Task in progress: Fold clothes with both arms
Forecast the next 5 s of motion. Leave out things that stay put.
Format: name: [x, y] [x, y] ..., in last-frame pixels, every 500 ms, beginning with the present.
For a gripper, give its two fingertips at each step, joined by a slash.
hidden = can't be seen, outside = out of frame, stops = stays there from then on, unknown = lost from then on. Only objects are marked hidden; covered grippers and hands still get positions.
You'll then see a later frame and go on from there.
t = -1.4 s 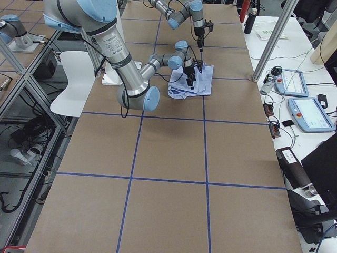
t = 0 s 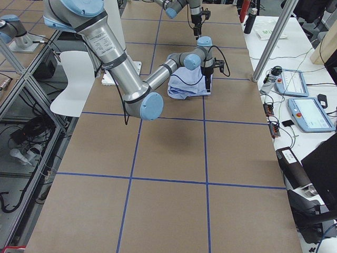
robot's left gripper: [201, 34]/[198, 40] [204, 15]/[200, 21] outside/[199, 5] outside outside outside outside outside stops
robot's right gripper: [209, 84]/[209, 92] [205, 100]/[207, 111] [194, 132]/[200, 147] [173, 156]/[176, 174] [171, 159]/[172, 177] [171, 159]/[173, 177] [171, 159]/[172, 178] [172, 158]/[173, 177] [172, 158]/[174, 176] [172, 158]/[173, 176] [169, 159]/[171, 177]

